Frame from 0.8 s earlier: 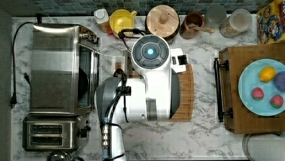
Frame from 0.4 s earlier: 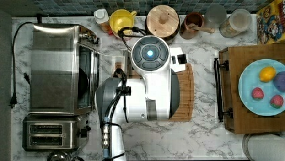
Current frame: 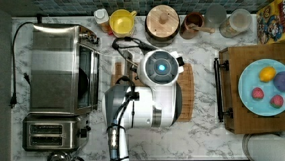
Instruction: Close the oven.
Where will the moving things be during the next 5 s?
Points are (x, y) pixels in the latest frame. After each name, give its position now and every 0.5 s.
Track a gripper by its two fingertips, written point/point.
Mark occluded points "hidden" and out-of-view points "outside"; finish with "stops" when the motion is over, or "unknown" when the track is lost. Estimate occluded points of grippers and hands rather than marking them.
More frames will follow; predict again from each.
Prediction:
glass toaster oven door: (113, 82) (113, 82) (113, 82) (113, 82) (113, 82) (113, 82) (113, 82) (112, 81) (108, 81) (98, 80) (87, 79)
gripper: (149, 75)/(145, 74) (152, 87)/(148, 87) (156, 88)/(153, 88) (149, 81)/(146, 81) (137, 85)/(134, 85) (134, 86)/(131, 86) (133, 87)/(131, 86) (132, 87)/(129, 86) (125, 85)/(122, 85) (103, 82)/(99, 83) (81, 84)/(77, 85)

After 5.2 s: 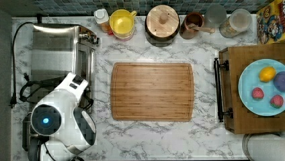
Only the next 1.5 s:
gripper: (80, 86)/(76, 87) (81, 87)/(77, 87) (87, 80)/(82, 80) (90, 79)/(85, 79)

